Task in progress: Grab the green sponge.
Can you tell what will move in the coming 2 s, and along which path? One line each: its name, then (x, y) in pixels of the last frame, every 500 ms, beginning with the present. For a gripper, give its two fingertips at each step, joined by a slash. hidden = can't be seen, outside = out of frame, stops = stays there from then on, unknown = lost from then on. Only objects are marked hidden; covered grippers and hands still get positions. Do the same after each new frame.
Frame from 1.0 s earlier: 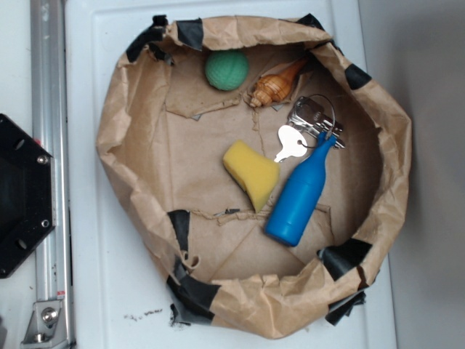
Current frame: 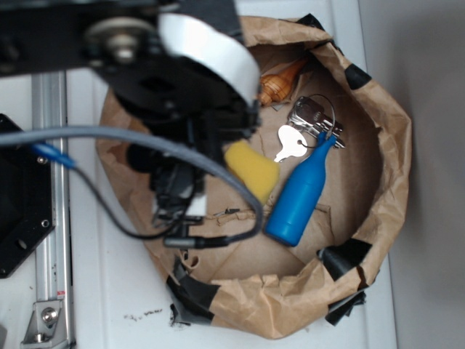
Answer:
yellow-green sponge: (252, 172) (253, 175) (255, 185) (278, 178) (290, 167)
robot's right gripper: (187, 97)/(186, 190) (236, 112)/(213, 181) (241, 139)/(222, 190) (257, 144)/(257, 173) (242, 138)/(246, 161)

